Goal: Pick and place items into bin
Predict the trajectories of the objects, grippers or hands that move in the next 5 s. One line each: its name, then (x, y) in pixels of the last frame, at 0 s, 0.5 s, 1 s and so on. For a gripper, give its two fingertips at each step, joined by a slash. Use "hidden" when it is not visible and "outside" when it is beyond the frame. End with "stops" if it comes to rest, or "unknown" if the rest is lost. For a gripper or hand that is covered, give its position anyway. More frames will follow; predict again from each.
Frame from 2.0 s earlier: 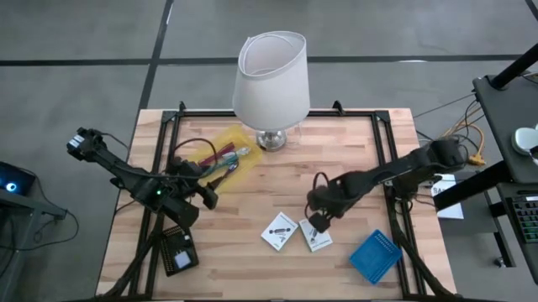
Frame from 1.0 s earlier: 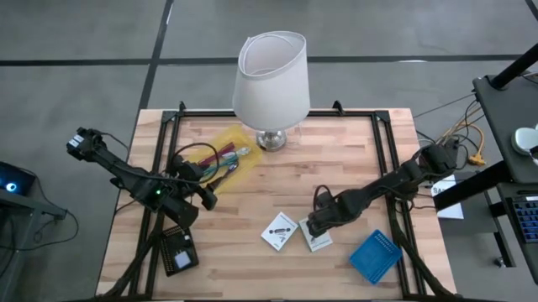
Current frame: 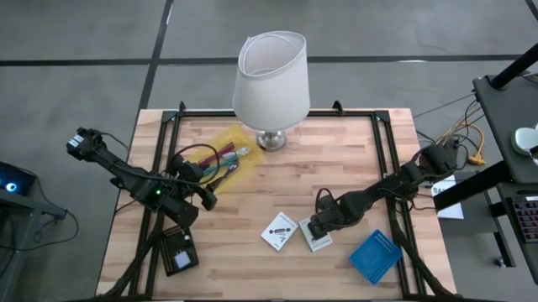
white adapter box: (316, 234) (318, 236) (318, 236) (335, 235) (361, 235) (379, 246) (378, 252) (375, 255) stops
robot's left gripper: (211, 166)/(221, 177) (211, 166)/(221, 177) (211, 166)/(221, 177) (211, 166)/(221, 177) (211, 166)/(221, 177) (210, 166)/(221, 175) (210, 165)/(221, 175) (210, 165)/(221, 174) (210, 165)/(221, 174) (212, 166)/(222, 175) (235, 181)/(243, 194)
robot's right gripper: (320, 230)/(335, 223) (323, 232)/(330, 229) (327, 232)/(327, 232) (333, 232)/(333, 232) (359, 231)/(359, 231) (373, 234)/(373, 234) (371, 241)/(371, 241) (371, 247)/(371, 247) (374, 250)/(368, 245) (346, 236)/(343, 229) (317, 207)/(319, 201)

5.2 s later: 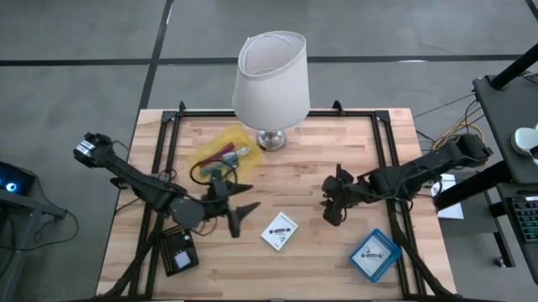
white adapter box: (279, 231) (279, 231) (279, 231) (279, 231) (278, 232) (278, 232) (288, 228) (304, 221) (332, 226) (377, 249) (377, 254)
robot's left gripper: (252, 186)/(259, 201) (266, 189)/(274, 201) (247, 174)/(254, 185) (234, 162)/(240, 173) stops
robot's right gripper: (320, 204)/(322, 198) (310, 220)/(309, 213) (294, 236)/(289, 226) (292, 244)/(286, 236) (285, 247)/(281, 241) (285, 247)/(280, 243) (285, 247)/(282, 243) (298, 234)/(298, 234) (337, 236)/(337, 236) (381, 264)/(381, 264) (382, 271)/(382, 271)

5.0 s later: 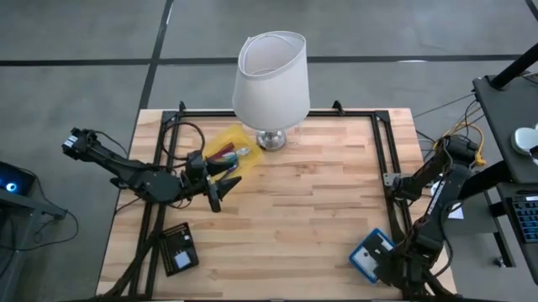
white adapter box: (377, 254) (377, 255) (370, 259) (363, 263) (360, 264) (360, 264) (360, 264) (361, 263) (370, 259) stops
robot's right gripper: (382, 271)/(382, 271) (381, 268)/(381, 268) (385, 273)/(379, 267) (385, 271)/(377, 264) (382, 271)/(376, 262) (357, 300)/(352, 293) (336, 285)/(335, 283) (347, 277)/(347, 277) (361, 277)/(361, 277) (371, 272)/(371, 272) (341, 241)/(341, 241)

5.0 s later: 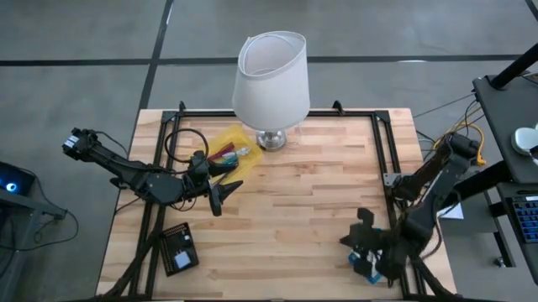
robot's left gripper: (237, 166)/(243, 180) (237, 166)/(243, 180) (241, 165)/(246, 180) (243, 158)/(243, 159) (221, 166)/(221, 166) (214, 173)/(214, 173) (212, 176)/(212, 176) (213, 180)/(213, 180) stops
robot's right gripper: (341, 241)/(341, 241) (320, 233)/(320, 233) (304, 176)/(304, 176) (304, 165)/(304, 165) (308, 168)/(308, 168) (323, 169)/(323, 169) (335, 173)/(335, 173) (339, 171)/(339, 171) stops

